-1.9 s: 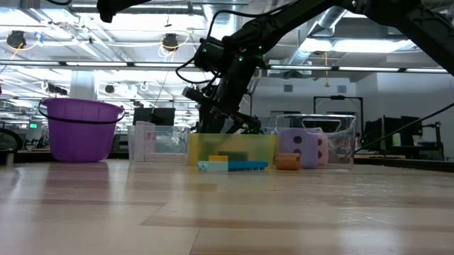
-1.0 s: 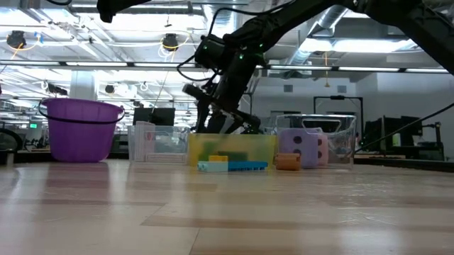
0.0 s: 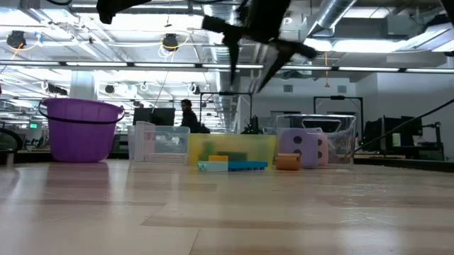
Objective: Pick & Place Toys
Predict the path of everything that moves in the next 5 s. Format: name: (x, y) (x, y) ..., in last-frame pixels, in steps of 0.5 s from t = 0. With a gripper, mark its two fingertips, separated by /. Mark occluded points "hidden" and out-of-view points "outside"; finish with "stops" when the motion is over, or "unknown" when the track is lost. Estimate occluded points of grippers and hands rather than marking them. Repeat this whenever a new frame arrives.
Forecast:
orange toy block: (288, 161) (288, 161) (288, 161) (288, 161) (288, 161) (287, 161) (286, 162) (289, 162) (292, 162) (278, 149) (256, 122)
light blue toy block: (213, 166) (213, 166) (213, 166) (213, 166) (213, 166) (213, 166) (213, 166) (207, 166) (203, 166) stops
long blue toy brick: (245, 165) (245, 165) (245, 165) (245, 165) (245, 165) (245, 165) (245, 165) (238, 165) (234, 166) stops
robot's right gripper: (228, 88)/(252, 95) (261, 105)/(290, 108) (273, 125)/(302, 125) (271, 151)/(299, 153) (272, 151)/(299, 153) (272, 153)/(299, 155) (272, 153)/(299, 154) (273, 170)/(302, 171) (280, 170)/(304, 170) (278, 170)/(302, 170) (241, 129)/(268, 135)

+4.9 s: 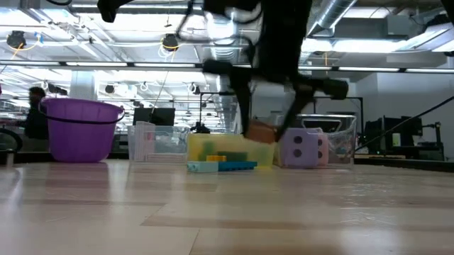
orange toy block: (261, 132) (235, 84) (228, 66) (231, 80) (232, 85) (234, 115) (237, 128) (239, 135) (240, 142) (239, 149) (239, 154)
robot's left gripper: outside outside (149, 1)/outside (138, 8)/outside (137, 10)/outside (133, 25)/outside (128, 24)/outside (130, 21)/outside stops
robot's right gripper: (249, 141)/(276, 146) (213, 80)/(238, 89) (221, 69)/(238, 73) (225, 82)/(237, 86) (234, 87)/(240, 92) (239, 123)/(242, 124) (240, 140)/(242, 139) (243, 140)/(245, 138) (242, 140)/(246, 138) (242, 140)/(247, 138) (233, 105)/(244, 107)

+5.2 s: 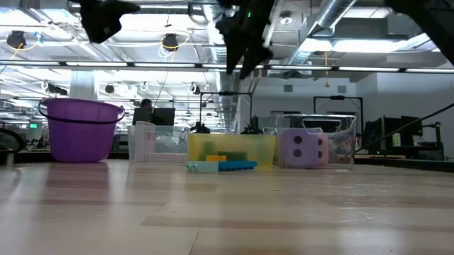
light blue toy block: (203, 166) (203, 166) (203, 166) (203, 166) (203, 166) (203, 166) (203, 166) (202, 166) (201, 166) (202, 166) (214, 140)
robot's left gripper: (138, 7)/outside outside outside outside (206, 48)/(220, 27) (203, 119)/(231, 116) (191, 152)/(218, 150) (192, 164)/(214, 163) (194, 169)/(212, 168) (199, 170)/(209, 168) (215, 153)/(225, 147)
robot's right gripper: (228, 79)/(240, 84) outside/(258, 5) outside outside outside outside stops

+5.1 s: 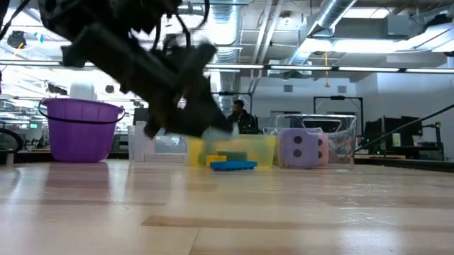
light blue toy block: (216, 133) (225, 62) (232, 52) (240, 88) (227, 123) (223, 134) (222, 147) stops
robot's left gripper: (220, 139)/(230, 131) (227, 60)/(235, 50) (234, 48)/(241, 42) (243, 86)/(250, 83) (228, 124)/(236, 123) (223, 132)/(232, 130) (221, 132)/(231, 130) (238, 124)/(247, 119) (243, 94)/(248, 89) (236, 75)/(241, 67) (220, 82)/(227, 71)

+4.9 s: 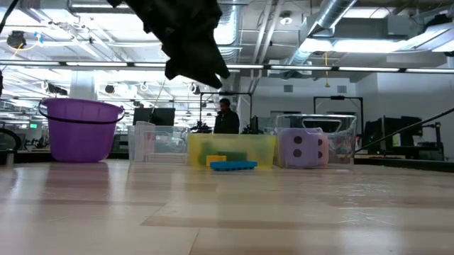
robot's left gripper: (221, 86)/(228, 76) (202, 98)/(218, 88) (204, 137)/(222, 129) (202, 156)/(222, 153) (201, 156)/(221, 154) (206, 155)/(225, 151) (207, 163)/(221, 160) (210, 162)/(218, 160) (220, 157)/(223, 156) (224, 146)/(230, 144) (220, 151)/(227, 150)

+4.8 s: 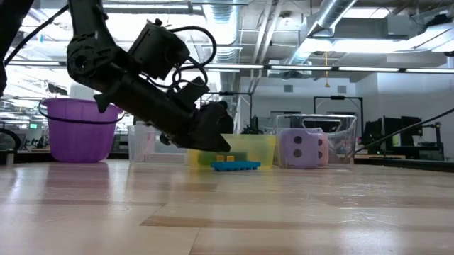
yellow toy block: (225, 161) (225, 161) (227, 161) (227, 161) (228, 161) (231, 139) (235, 113) (228, 105) (222, 127) (219, 139) (218, 143)
robot's left gripper: (222, 149)/(229, 148) (220, 153)/(226, 152) (218, 160)/(224, 159) (220, 151)/(230, 150) (221, 155)/(236, 153) (229, 161)/(240, 160) (238, 131)/(247, 127) (228, 102)/(235, 99) (220, 119)/(228, 116) (216, 112)/(226, 109) (170, 101)/(171, 101)

